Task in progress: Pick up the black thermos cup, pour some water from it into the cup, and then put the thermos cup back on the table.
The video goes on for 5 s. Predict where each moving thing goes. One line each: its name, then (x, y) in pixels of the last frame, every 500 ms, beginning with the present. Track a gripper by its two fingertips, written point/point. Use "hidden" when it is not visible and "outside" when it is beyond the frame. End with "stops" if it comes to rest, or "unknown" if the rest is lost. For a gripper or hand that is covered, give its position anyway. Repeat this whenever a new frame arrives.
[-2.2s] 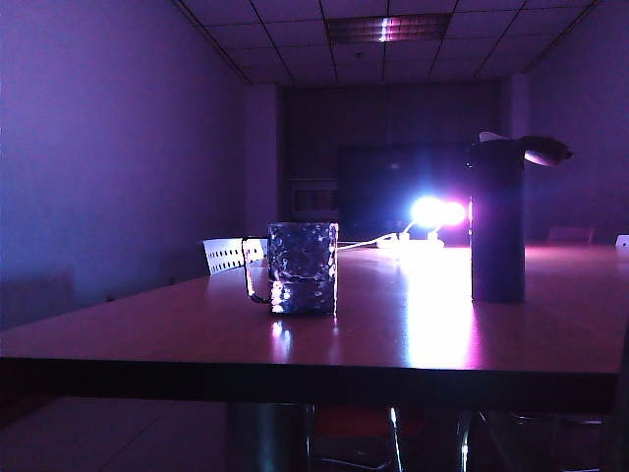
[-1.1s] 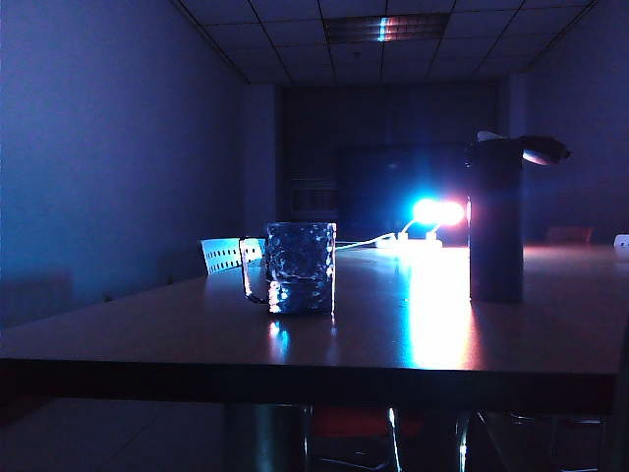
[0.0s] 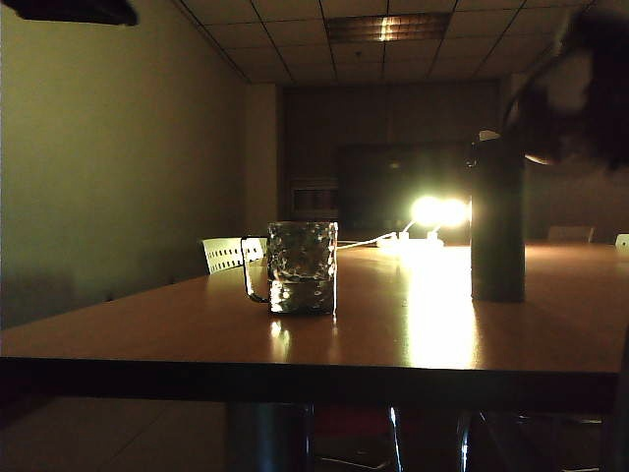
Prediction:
black thermos cup: (500, 215) (500, 215) (500, 215) (496, 199) (476, 161) (408, 177) (396, 190) (389, 204) (387, 197) (389, 191) (389, 183)
robot's left gripper: (135, 22)/(135, 22) (131, 41)/(131, 41) (131, 47)/(131, 47) (133, 55)/(133, 55) (134, 29)/(134, 29) (161, 22)/(161, 22) stops
robot's right gripper: (499, 146)/(558, 155) (474, 193)/(527, 201) (459, 213)/(510, 220) (465, 215)/(502, 220) (440, 162)/(476, 159) (373, 186)/(406, 173) (360, 218)/(385, 191) (366, 235)/(379, 198) (370, 229)/(378, 189) (374, 224)/(377, 182) (377, 218)/(374, 175)

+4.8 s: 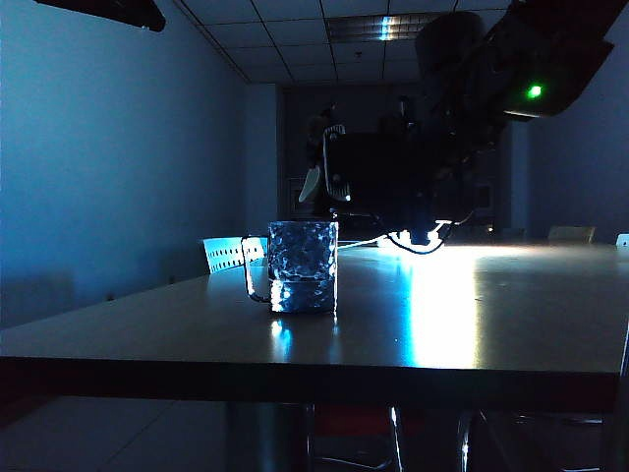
black thermos cup: (389, 186) (389, 178) (389, 171) (389, 171) (390, 173) (390, 173) (389, 170) (390, 176) (416, 171) (494, 150) (532, 143)
robot's right gripper: (376, 218)/(374, 175) (378, 216)/(373, 173) (376, 208)/(372, 164) (378, 207)/(373, 164) (380, 208)/(373, 164) (380, 207)/(373, 164) (378, 206)/(374, 163) (377, 210)/(377, 167) (384, 204)/(398, 166) (459, 143)/(495, 132) (498, 146)/(535, 142)

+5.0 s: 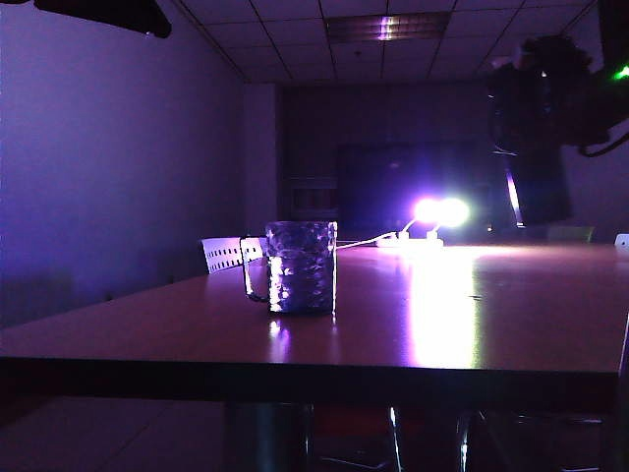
black thermos cup: (533, 142) (525, 176) (533, 205) (532, 215) stops
robot's left gripper: (168, 31)/(168, 31) (168, 31)/(168, 31) (168, 32)/(168, 32) (167, 32)/(167, 32) (167, 32)/(167, 32) (168, 33)/(168, 33) (177, 23)/(177, 23) outside (56, 13)/(56, 13) (42, 111)/(42, 111) (48, 133)/(48, 133)
robot's right gripper: (499, 146)/(536, 142) (489, 172)/(525, 171) (503, 208)/(539, 211) (502, 218)/(538, 220) (499, 205)/(547, 209) (510, 196)/(558, 200) (544, 182)/(595, 191) outside outside outside (627, 170)/(627, 170)

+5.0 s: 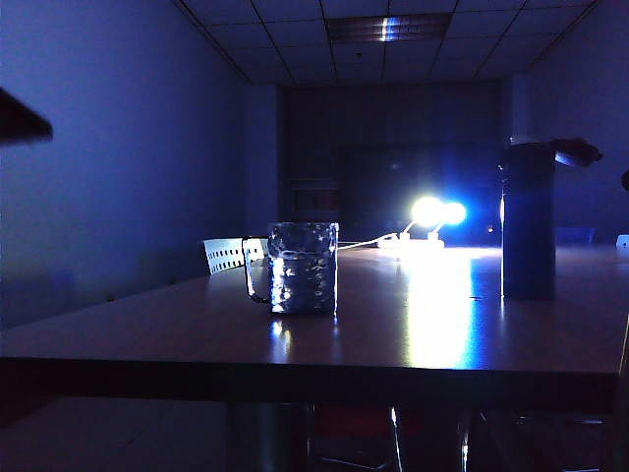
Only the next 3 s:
robot's left gripper: (46, 126)/(46, 126) outside outside stops
robot's right gripper: (627, 170)/(627, 170) (627, 170)/(627, 170) outside outside outside outside outside

